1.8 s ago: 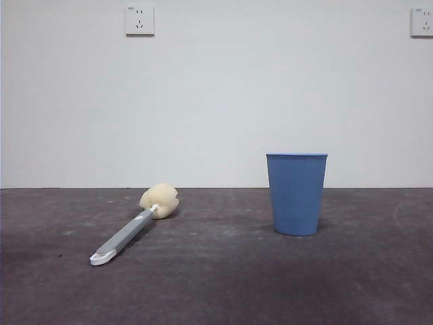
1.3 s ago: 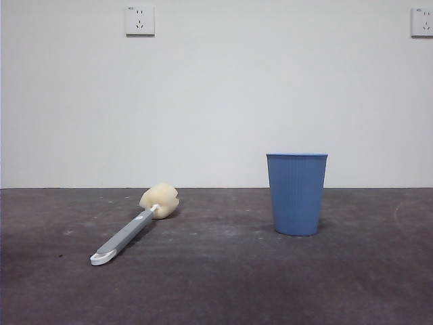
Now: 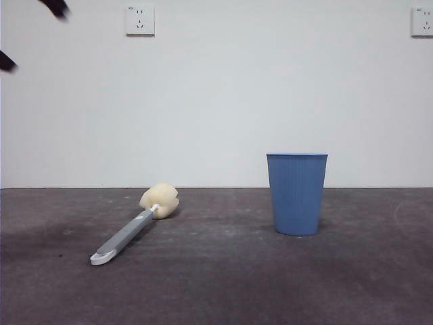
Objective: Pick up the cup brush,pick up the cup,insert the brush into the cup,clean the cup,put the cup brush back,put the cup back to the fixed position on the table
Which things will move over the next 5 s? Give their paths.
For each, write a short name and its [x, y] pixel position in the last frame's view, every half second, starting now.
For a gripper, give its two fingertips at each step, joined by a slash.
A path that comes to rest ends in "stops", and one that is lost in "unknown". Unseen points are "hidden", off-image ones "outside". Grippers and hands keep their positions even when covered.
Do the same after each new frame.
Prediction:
sponge cup brush with grey handle: [137, 222] [137, 222] [137, 222] [137, 222] [140, 211] [141, 145] [111, 54] [102, 57] [100, 60] [100, 63] [103, 83]
blue ribbed plastic cup: [296, 194] [296, 194] [296, 194] [296, 194] [296, 194] [296, 194] [296, 194] [296, 194] [297, 193] [300, 185] [316, 162]
left gripper: [14, 68]/[66, 17] [70, 145]/[132, 131] [85, 203]/[151, 205] [87, 245]/[145, 252] [108, 234]/[128, 240] [101, 163]/[116, 167] [64, 73]/[79, 72] [52, 76]/[66, 74] [48, 78]/[62, 77] [42, 81]/[56, 80] [18, 97]/[26, 99]
right gripper: outside outside outside outside outside outside [315, 147]/[378, 172] [276, 181]/[335, 191] [271, 192]/[324, 197] [272, 188]/[320, 190] [297, 179]/[335, 169]

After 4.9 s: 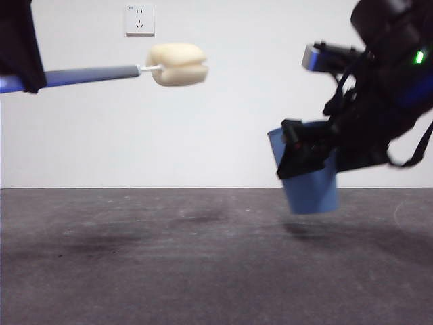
sponge cup brush with grey handle: [98, 73] [116, 108] [152, 140] [171, 162] [144, 144] [180, 160] [116, 105] [93, 81] [138, 162] [148, 206] [146, 219]
blue ribbed plastic cup: [305, 167] [343, 150] [319, 146] [304, 147] [313, 146] [307, 147] [336, 120] [357, 22] [361, 0] stops
left gripper: [26, 89]/[37, 91] [1, 117]/[3, 119] [53, 152]/[49, 156] [77, 173]/[71, 179] [20, 153]/[14, 157] [92, 171]/[86, 177] [3, 103]/[7, 105] [32, 95]/[45, 97] [104, 178]/[120, 183] [116, 226]/[134, 232] [114, 240]/[134, 246]
right gripper: [279, 175]/[329, 170] [341, 187]/[347, 166] [330, 188]/[314, 169] [321, 192]/[297, 174] [327, 191]/[306, 172] [322, 194]/[300, 175] [336, 157]/[338, 137] [328, 39]/[385, 14] [323, 0]/[396, 0] stops

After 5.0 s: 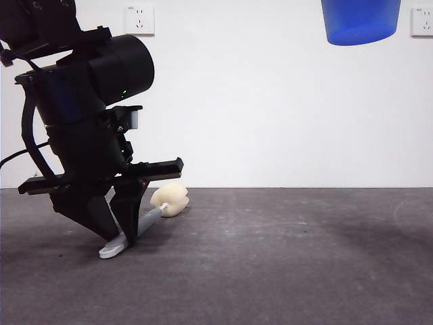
blue ribbed plastic cup: [361, 0] [316, 41] [303, 138] [297, 191] stops
left gripper: [114, 240]/[133, 246] [116, 241]/[164, 239] [102, 192]/[146, 183] [92, 135]/[134, 122] [91, 136]/[133, 124] [85, 142]/[126, 128] [72, 161]/[107, 139] [70, 153]/[81, 153] [120, 131]/[129, 129] outside outside
right gripper: [323, 0]/[395, 0] [277, 37]/[351, 43] [273, 141]/[327, 148] [269, 195]/[318, 195] [270, 194]/[322, 193] [281, 153]/[342, 159] [352, 65]/[419, 109] [418, 83]/[432, 129] [421, 87]/[432, 132] stops

